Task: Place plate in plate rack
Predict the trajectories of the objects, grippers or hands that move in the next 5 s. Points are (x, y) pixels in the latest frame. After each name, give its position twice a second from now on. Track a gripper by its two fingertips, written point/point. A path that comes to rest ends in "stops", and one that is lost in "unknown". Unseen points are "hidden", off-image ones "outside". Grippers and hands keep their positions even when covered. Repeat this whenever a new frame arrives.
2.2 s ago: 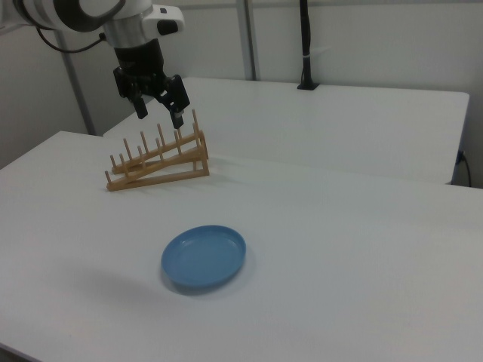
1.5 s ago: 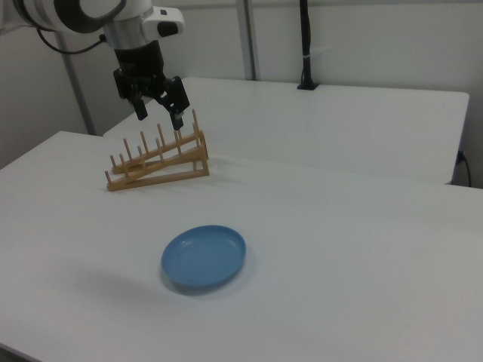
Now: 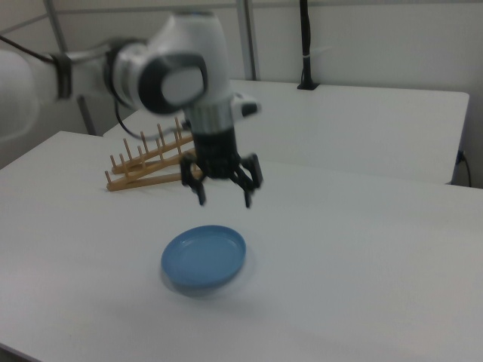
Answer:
blue plate: (204, 256) (204, 256) (206, 254) (210, 249) (214, 244) (209, 192) (200, 129) (193, 109) (186, 90) (183, 84) (183, 93)
gripper: (248, 206)/(206, 204) (260, 253)/(222, 249) (262, 273)/(228, 265) (251, 275)/(240, 271) (247, 264)/(242, 262) (254, 188)/(252, 188) (227, 114)/(226, 114) (208, 69)/(207, 69) (190, 71)/(189, 71) (185, 80)/(184, 80) (186, 91)/(186, 91)

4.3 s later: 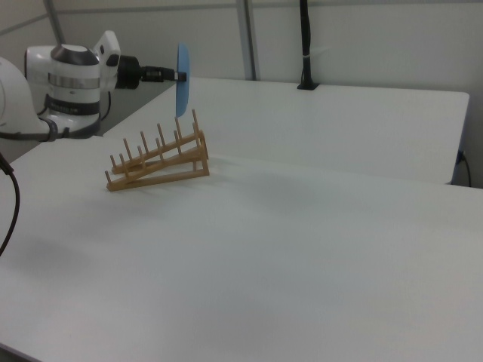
blue plate: (183, 80) (183, 89) (184, 97) (184, 106) (186, 112) (188, 117) stops
gripper: (185, 77)/(184, 77) (188, 84)/(187, 84) (184, 96)/(184, 96) (186, 106)/(185, 106) (189, 105)/(182, 104) (176, 76)/(165, 65) stops

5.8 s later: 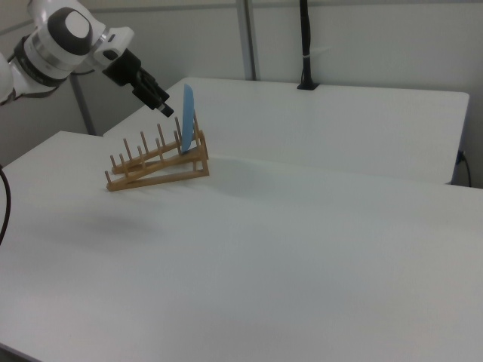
gripper: (178, 101)/(173, 87) (178, 101)/(173, 87) (178, 101)/(173, 87) (171, 117)/(168, 103) (169, 118)/(165, 104) (169, 118)/(165, 104) (165, 120)/(160, 105) (159, 121)/(153, 106) (127, 94)/(117, 78) (131, 100)/(122, 84) (136, 93)/(127, 76)

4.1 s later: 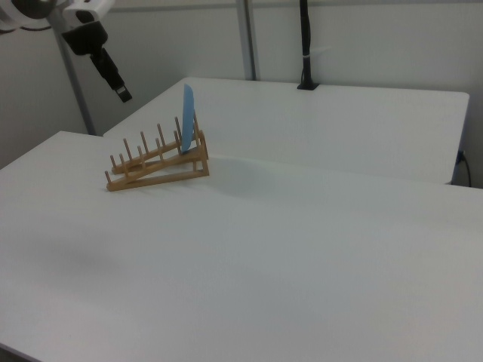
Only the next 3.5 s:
gripper: (128, 99)/(119, 83) (133, 99)/(125, 83) (137, 92)/(128, 76) (148, 95)/(131, 84) (160, 114)/(133, 110) (165, 124)/(136, 118) stops

